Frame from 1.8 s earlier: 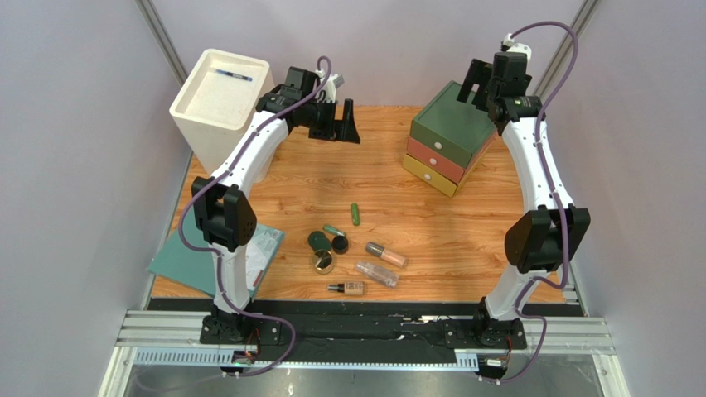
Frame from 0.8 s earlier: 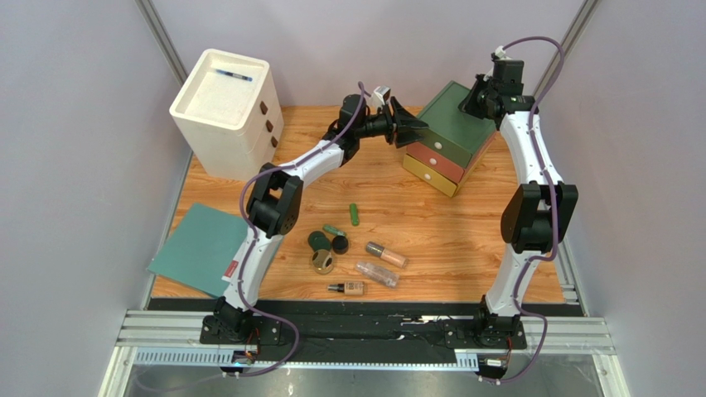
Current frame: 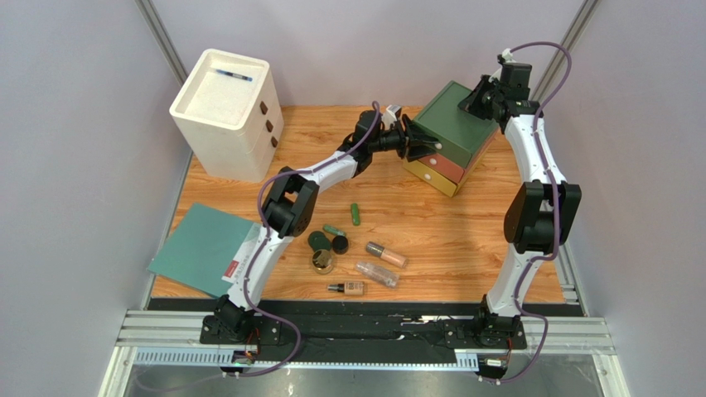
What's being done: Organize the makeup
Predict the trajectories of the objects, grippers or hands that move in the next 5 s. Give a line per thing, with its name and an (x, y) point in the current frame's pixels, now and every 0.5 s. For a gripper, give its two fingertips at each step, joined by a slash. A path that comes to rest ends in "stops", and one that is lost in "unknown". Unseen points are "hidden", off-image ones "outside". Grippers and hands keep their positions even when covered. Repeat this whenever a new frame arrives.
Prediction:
green drawer: (448, 132) (448, 132) (448, 132) (445, 137) (438, 147) (435, 152) stops
left gripper: (435, 152)/(440, 141) (438, 150)/(442, 141) (439, 149)/(442, 142) (433, 155)/(437, 149) (420, 170)/(428, 159) (399, 177)/(417, 166) (368, 208)/(390, 217) (384, 257)/(412, 239) (395, 262)/(425, 238) (396, 259)/(427, 237) (391, 259)/(412, 239)

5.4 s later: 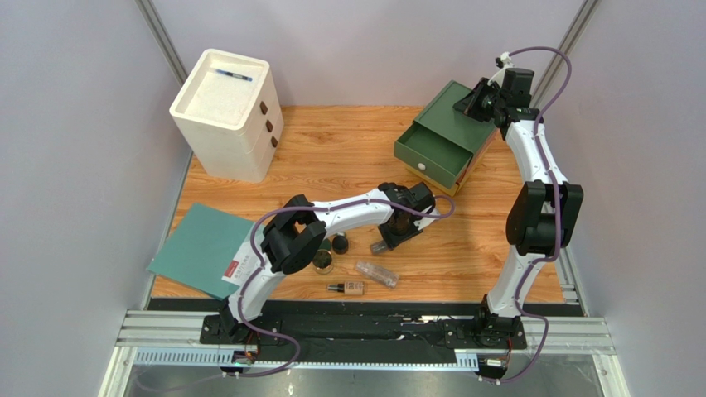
peach tube with grey cap: (389, 241) (387, 204) (396, 143) (419, 136) (438, 139) (441, 155) (432, 162) stops
left gripper: (390, 247)/(384, 235) (384, 207)/(387, 207) (389, 146)/(399, 151) (415, 141)/(424, 139) (433, 138)/(445, 130) (426, 139)/(445, 129) (403, 166)/(425, 157) (372, 254)/(405, 236) (376, 275)/(412, 264) (376, 279)/(398, 267) (383, 270)/(387, 256)

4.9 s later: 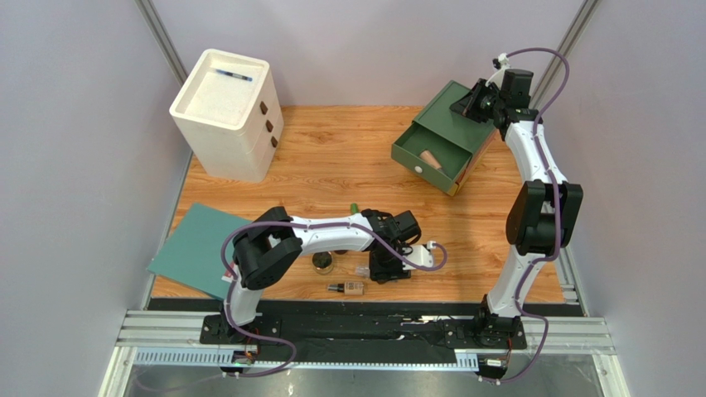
clear bottle: (377, 272) hidden hidden (441, 132) (444, 137) (448, 144) (448, 149) (435, 157) stops
left gripper: (379, 282)/(382, 266) (393, 239)/(403, 229) (411, 195)/(424, 186) (436, 145)/(447, 135) (422, 148)/(437, 137) (401, 163)/(420, 150) (363, 199)/(387, 185) (338, 283)/(371, 274) (344, 301)/(375, 295) (356, 291)/(355, 277) (381, 252)/(385, 242)

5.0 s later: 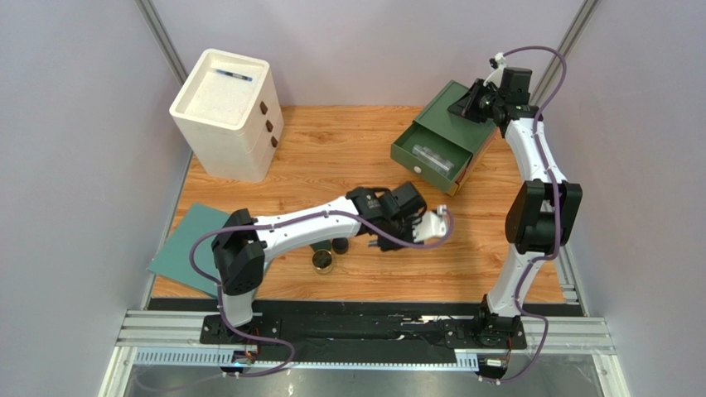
beige foundation pump bottle: hidden (404, 110) (438, 123) (457, 156) (456, 155) (456, 154) (455, 154) (451, 154) (443, 146) (439, 139) (439, 139)
left gripper: (383, 250)/(387, 240) (402, 118)/(413, 107) (436, 123)/(445, 114) (436, 144)/(456, 136) (424, 134)/(442, 124) (444, 136)/(460, 129) (454, 152)/(473, 145) (445, 156)/(461, 150) (424, 153)/(437, 144) (400, 159)/(415, 145) (389, 181)/(407, 167)

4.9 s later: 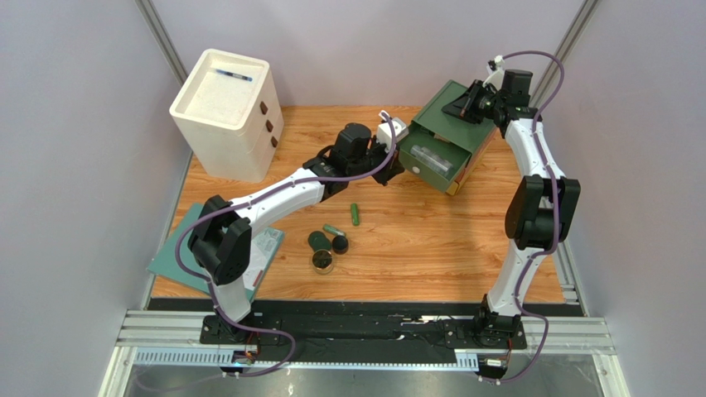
green drawer: (432, 155) (443, 141) (448, 134) stops
red drawer: (443, 151) (443, 151) (443, 151) (443, 151) (443, 151) (443, 151) (443, 151) (443, 151) (443, 151) (441, 155) (434, 163)
left gripper: (385, 185)/(403, 170) (406, 167)/(422, 156) (419, 168)/(436, 159) (416, 163)/(436, 155) (424, 168)/(434, 158) (430, 163)/(436, 153) (431, 165)/(437, 157) (433, 165)/(438, 158) (434, 165)/(439, 159) (431, 170)/(435, 164) (423, 177)/(428, 171)

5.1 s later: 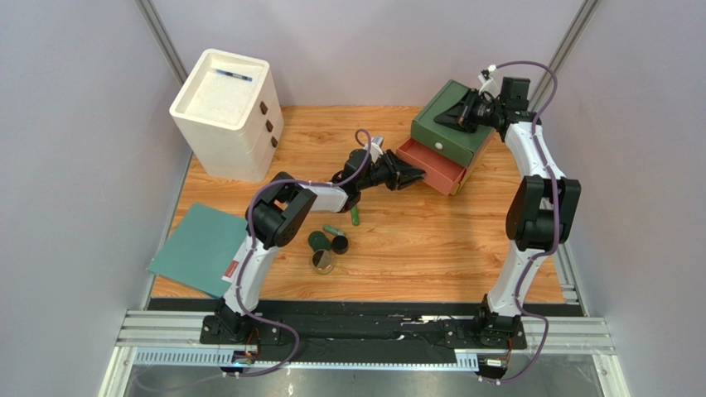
small black jar: (340, 244) (340, 244) (340, 244) (340, 244) (340, 244) (340, 244) (340, 244) (341, 245) (364, 208) (404, 138) (413, 140)
left gripper: (421, 178)/(426, 173) (418, 177)/(426, 163) (392, 158)/(406, 149) (356, 194)/(374, 194) (328, 229)/(350, 237) (330, 236)/(351, 243) (331, 238)/(352, 245) (333, 242)/(350, 247) (357, 207)/(373, 211) (398, 142)/(413, 139) (407, 144)/(421, 141)

